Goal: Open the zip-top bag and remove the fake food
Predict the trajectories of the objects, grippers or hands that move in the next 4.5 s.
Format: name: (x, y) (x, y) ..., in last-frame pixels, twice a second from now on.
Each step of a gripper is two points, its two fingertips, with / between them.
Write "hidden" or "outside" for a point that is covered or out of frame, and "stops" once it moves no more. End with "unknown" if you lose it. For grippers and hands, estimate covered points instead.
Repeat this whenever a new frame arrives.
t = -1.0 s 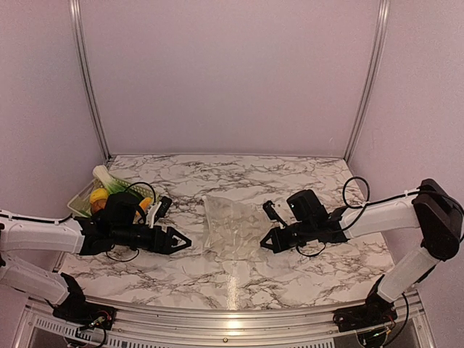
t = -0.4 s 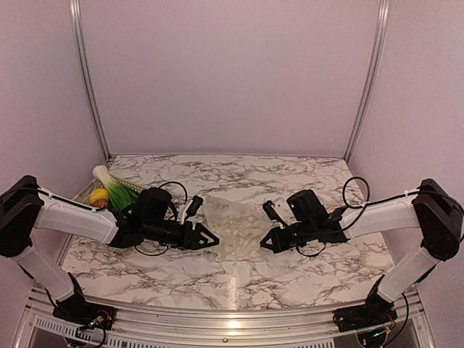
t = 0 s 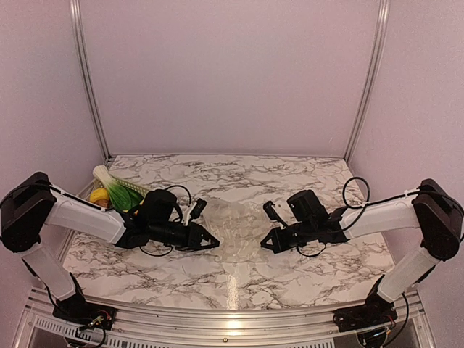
clear zip-top bag: (235, 231) (233, 235) (231, 238) (231, 238) (231, 237) (235, 236) (238, 234) (249, 229) (251, 224) (251, 224)
robot's left gripper: (215, 245)/(218, 244) (199, 259)/(199, 259) (187, 256)/(200, 256) (183, 202)/(200, 197) (192, 205)/(212, 198) (204, 207)/(216, 201) (205, 199)/(205, 199) (201, 190)/(212, 183) (180, 173)/(200, 167) (150, 155)/(172, 147)
robot's right gripper: (262, 244)/(262, 244) (273, 248)/(273, 248) (277, 237)/(287, 234) (274, 200)/(283, 202) (260, 202)/(267, 204) (260, 210)/(262, 210) (272, 205)/(272, 205) (289, 200)/(289, 200) (288, 167)/(296, 167) (293, 148)/(307, 147)

